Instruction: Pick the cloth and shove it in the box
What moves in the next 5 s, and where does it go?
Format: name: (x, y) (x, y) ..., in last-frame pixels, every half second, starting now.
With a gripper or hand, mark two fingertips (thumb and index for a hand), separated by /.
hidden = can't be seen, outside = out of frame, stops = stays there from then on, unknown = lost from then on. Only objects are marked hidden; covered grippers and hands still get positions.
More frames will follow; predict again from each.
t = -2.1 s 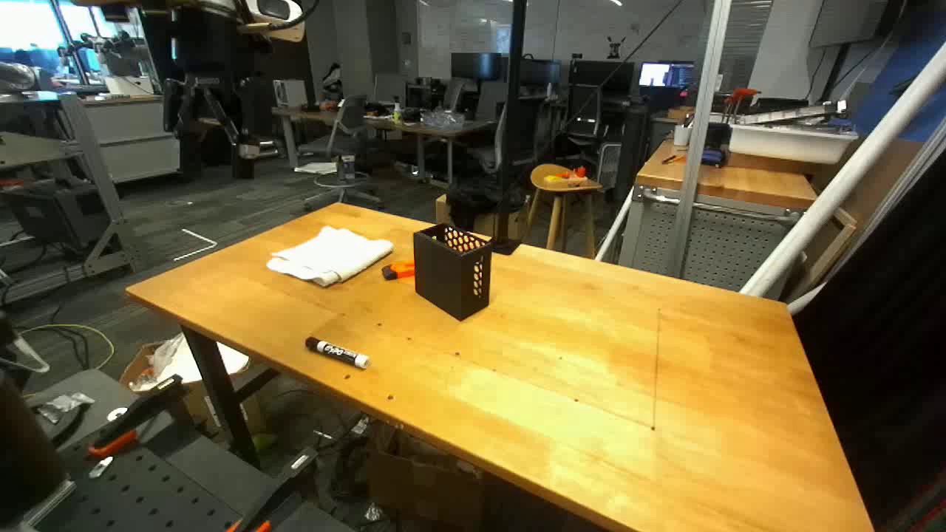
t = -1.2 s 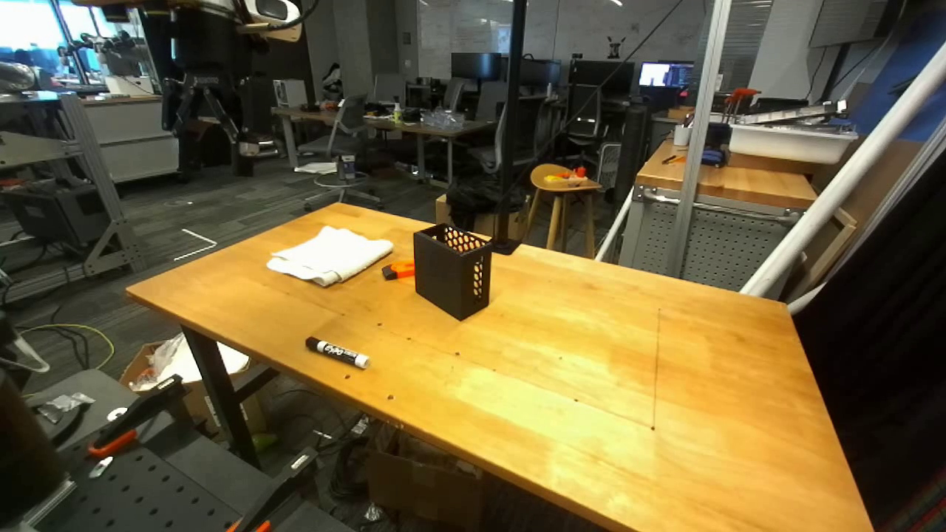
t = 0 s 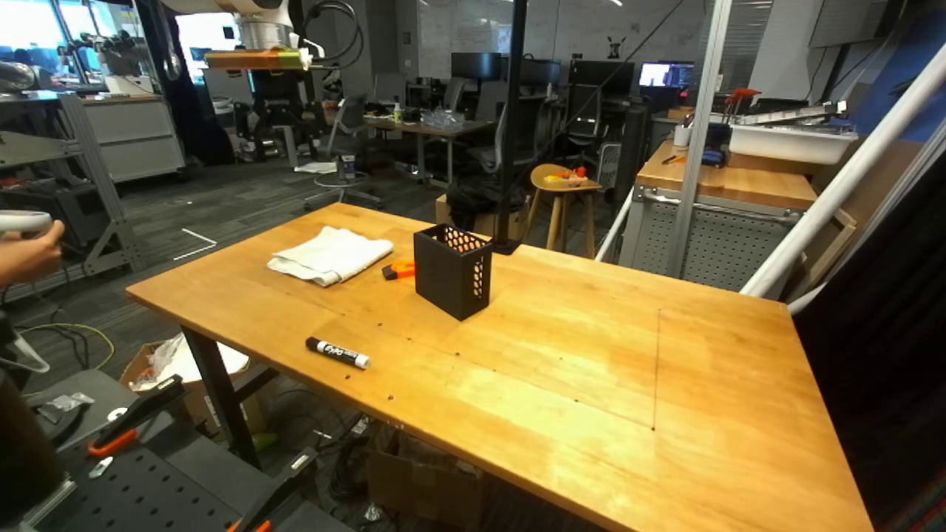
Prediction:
white cloth: (330, 256) (330, 256) (330, 256) (330, 256) (323, 260) (298, 263) (280, 247) (284, 231) (335, 216) (387, 202) (411, 208)
human hand: (15, 233)/(61, 223) (49, 275)/(88, 262) (75, 322)/(110, 305) (67, 349)/(100, 331) outside outside outside outside outside (2, 290)/(21, 288) (3, 300)/(28, 300)
gripper: (315, 160)/(268, 162) (330, 181)/(286, 183) (348, 211)/(308, 214) (363, 243)/(326, 248) (353, 257)/(324, 261) (312, 264)/(303, 265) (275, 245)/(267, 245) (293, 207)/(286, 207) (374, 178)/(367, 178) (413, 166)/(407, 166) (433, 200)/(427, 200)

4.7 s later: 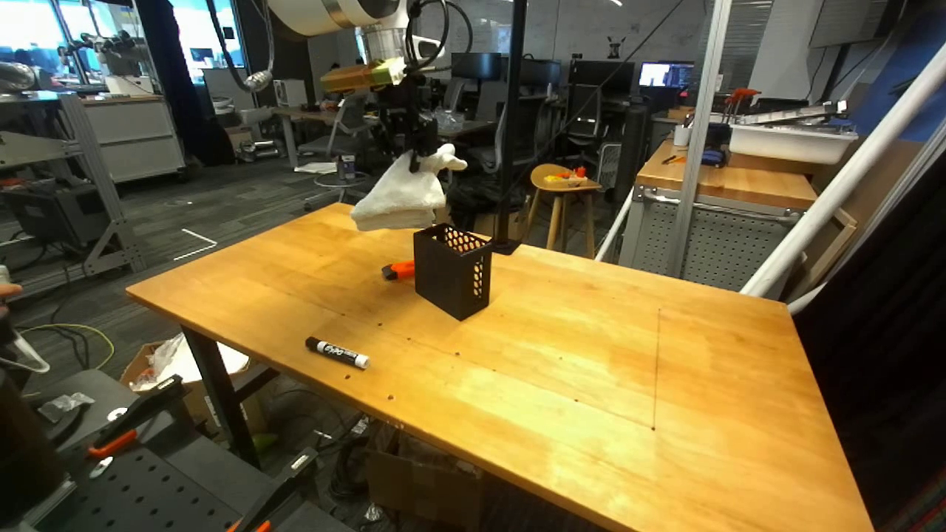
white cloth: (404, 197) (415, 213) (427, 230) (433, 234) (439, 236) (437, 236) (432, 235) stops
human hand: (2, 290)/(21, 288) (4, 305)/(32, 305) (7, 320)/(43, 323) outside outside outside outside outside (0, 290)/(10, 290) (7, 315)/(44, 316) outside
gripper: (418, 176)/(412, 176) (437, 207)/(431, 206) (442, 221)/(436, 219) (455, 226)/(450, 225) (458, 243)/(452, 242) (454, 250)/(448, 249) (459, 246)/(437, 243) (452, 208)/(417, 204) (445, 198)/(425, 196) (437, 213)/(436, 213) (439, 234)/(438, 234)

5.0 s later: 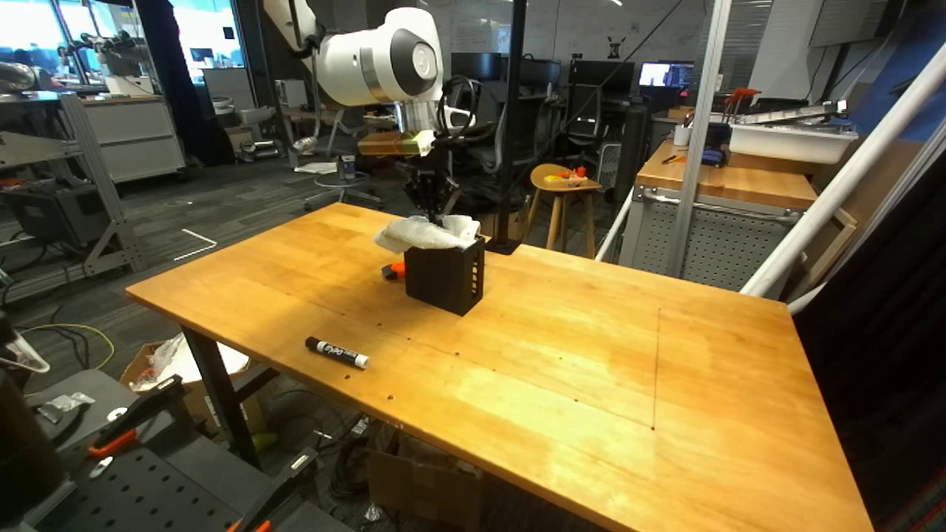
white cloth: (427, 235) (410, 239) (404, 241) stops
black perforated box: (445, 269) (422, 263) (414, 262) stops
gripper: (439, 234)/(438, 234) (416, 274)/(416, 274) (405, 282)/(405, 282) (405, 264)/(405, 264) (409, 213)/(408, 213) (363, 188)/(363, 188) (330, 198)/(329, 197) (342, 218)/(341, 218) (348, 233)/(348, 233) (365, 215)/(365, 215) (375, 202)/(375, 202)

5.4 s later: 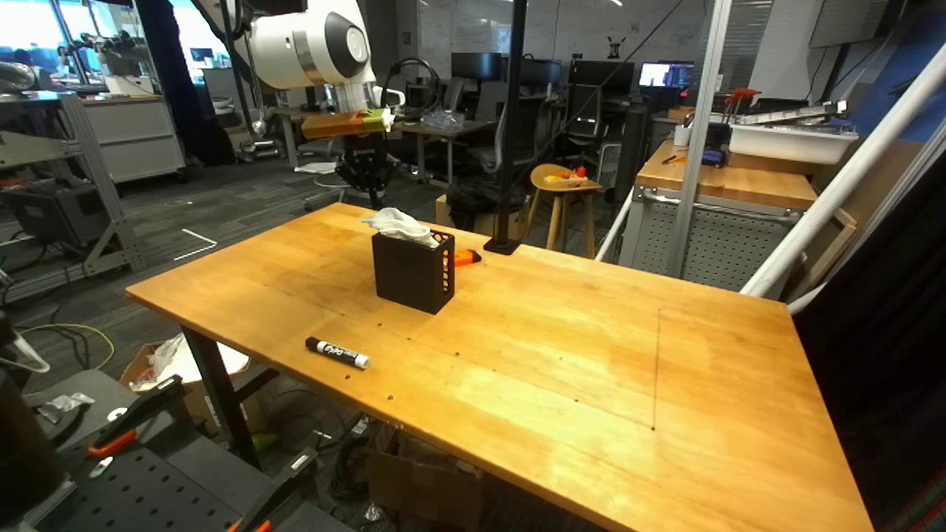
white cloth: (404, 236) (405, 237) (409, 239) (415, 241) (421, 243) (425, 245) (426, 250) (418, 256) stops
gripper: (380, 209)/(379, 209) (382, 215)/(381, 215) (392, 221)/(392, 221) (398, 224)/(398, 224) (405, 224)/(405, 224) (414, 228)/(414, 228) (417, 241)/(416, 241) (411, 262)/(410, 262) (405, 268)/(405, 268) (405, 239)/(404, 239) (413, 221)/(413, 221)

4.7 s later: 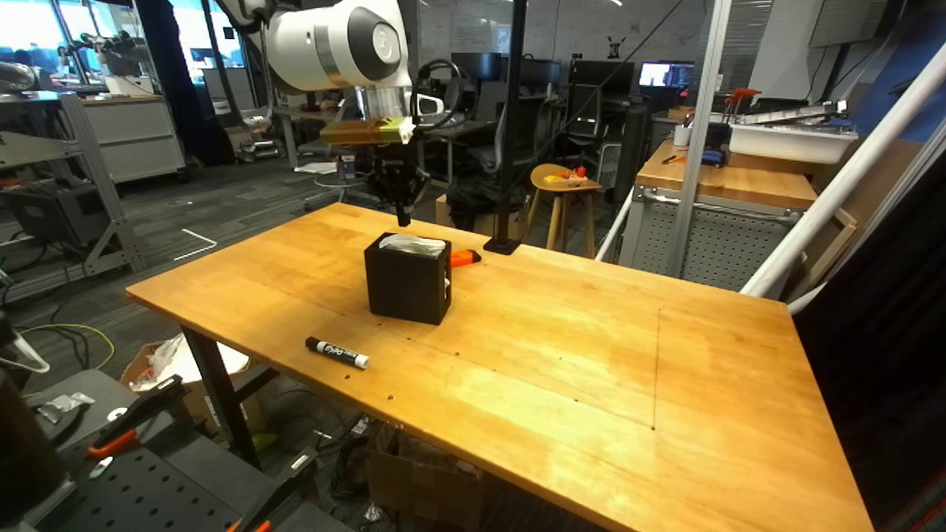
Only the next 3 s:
black perforated box: (408, 276) (408, 276) (407, 276) (407, 276) (403, 276) (396, 276) (389, 275)
gripper: (407, 226)/(406, 226) (414, 225)/(414, 225) (409, 236)/(409, 236) (405, 261)/(404, 261) (390, 281)/(389, 280) (383, 282)/(382, 282) (391, 251)/(391, 251)

